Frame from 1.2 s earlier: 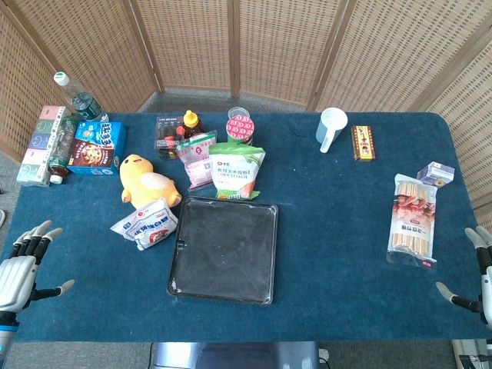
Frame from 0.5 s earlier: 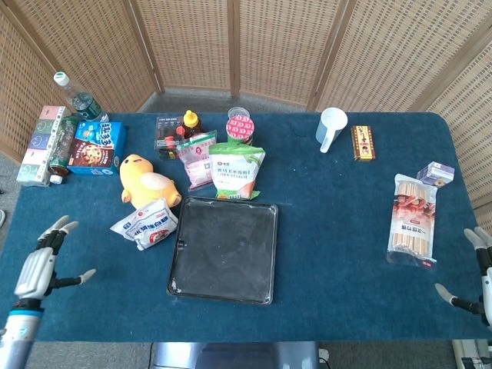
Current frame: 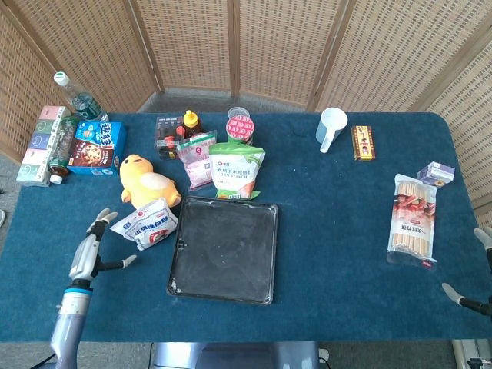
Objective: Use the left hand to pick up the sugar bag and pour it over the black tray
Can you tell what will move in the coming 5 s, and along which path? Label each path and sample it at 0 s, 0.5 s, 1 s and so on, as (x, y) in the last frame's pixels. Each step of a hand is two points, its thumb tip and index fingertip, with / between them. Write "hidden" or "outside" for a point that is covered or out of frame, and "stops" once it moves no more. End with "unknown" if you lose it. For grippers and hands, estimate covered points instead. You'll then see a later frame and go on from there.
white sugar bag: (147, 224) (147, 224) (147, 223) (147, 219) (148, 220) (152, 228) (157, 234) (168, 231) (181, 230) (172, 228) (157, 230)
left hand: (136, 256)/(118, 214) (151, 252)/(134, 214) (147, 242)/(139, 221) (145, 237)/(138, 221) (144, 238)/(136, 223) (141, 243)/(139, 225) (140, 243)/(149, 223) (148, 237)/(163, 223) (161, 238)/(177, 229) (151, 234)/(163, 222) (141, 239)/(145, 209)

